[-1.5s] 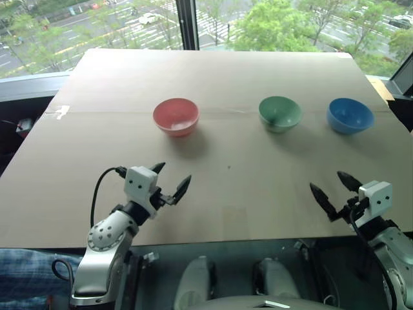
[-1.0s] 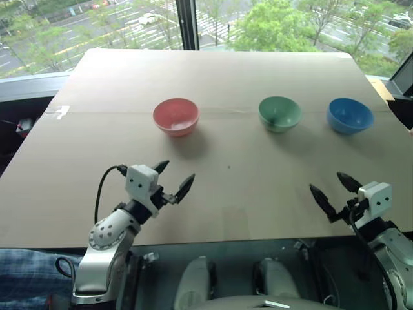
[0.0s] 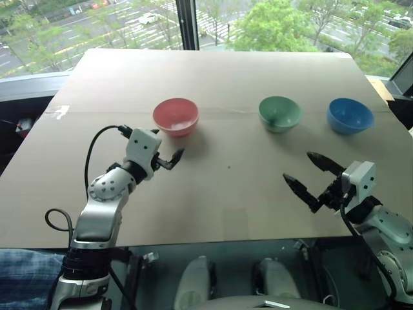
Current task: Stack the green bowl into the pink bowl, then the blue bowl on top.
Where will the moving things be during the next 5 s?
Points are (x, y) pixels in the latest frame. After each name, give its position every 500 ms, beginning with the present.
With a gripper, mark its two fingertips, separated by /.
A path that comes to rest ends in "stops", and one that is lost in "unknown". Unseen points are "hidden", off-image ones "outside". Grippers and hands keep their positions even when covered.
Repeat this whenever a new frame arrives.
pink bowl: (176, 118) (176, 116) (176, 114) (189, 116) (210, 127) (233, 166) (234, 168) (234, 168) (232, 168) (228, 169) (226, 169)
green bowl: (280, 114) (280, 114) (280, 114) (280, 114) (280, 114) (280, 114) (280, 114) (279, 114) (278, 114) (273, 110) (268, 110)
blue bowl: (350, 116) (350, 116) (350, 116) (350, 116) (350, 116) (350, 116) (350, 116) (349, 116) (347, 115) (343, 113) (340, 111)
left gripper: (159, 130)/(184, 148) (167, 125)/(185, 140) (176, 121)/(185, 132) (192, 128)/(199, 136) (212, 143)/(214, 150) (232, 183)/(226, 193) (235, 158)/(228, 189) (204, 141)/(211, 173) (152, 143)/(169, 167) (143, 151)/(161, 172) (144, 156)/(161, 177)
right gripper: (307, 152)/(283, 174) (301, 143)/(276, 167) (295, 134)/(269, 160) (296, 132)/(270, 159) (296, 131)/(270, 157) (298, 130)/(271, 156) (297, 132)/(271, 158) (296, 131)/(273, 157) (297, 118)/(279, 144) (279, 123)/(279, 141) (271, 121)/(268, 136)

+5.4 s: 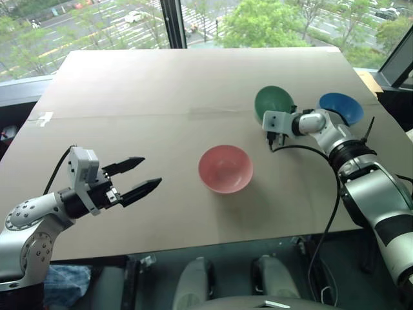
green bowl: (274, 107) (262, 103) (249, 131) (239, 151) (233, 162) (232, 165) (232, 165) (232, 165) (228, 165) (232, 164) (232, 164)
blue bowl: (340, 111) (342, 111) (346, 113) (347, 113) (347, 113) (347, 113) (347, 112) (347, 107) (305, 93) (245, 113) (226, 142)
left gripper: (145, 158)/(162, 178) (151, 155)/(166, 176) (158, 143)/(170, 167) (167, 134)/(176, 161) (170, 134)/(179, 161) (179, 129)/(189, 156) (192, 121)/(202, 150) (200, 116)/(209, 146) (194, 120)/(204, 150) (174, 130)/(183, 156) (161, 137)/(171, 162)
right gripper: (268, 123)/(266, 129) (261, 123)/(257, 130) (254, 153)/(251, 162) (243, 162)/(246, 175) (279, 133)/(281, 152) (312, 121)/(310, 138) (325, 120)/(321, 135) (332, 120)/(327, 129) (303, 112)/(300, 119) (255, 139)/(253, 147) (240, 159)/(239, 171)

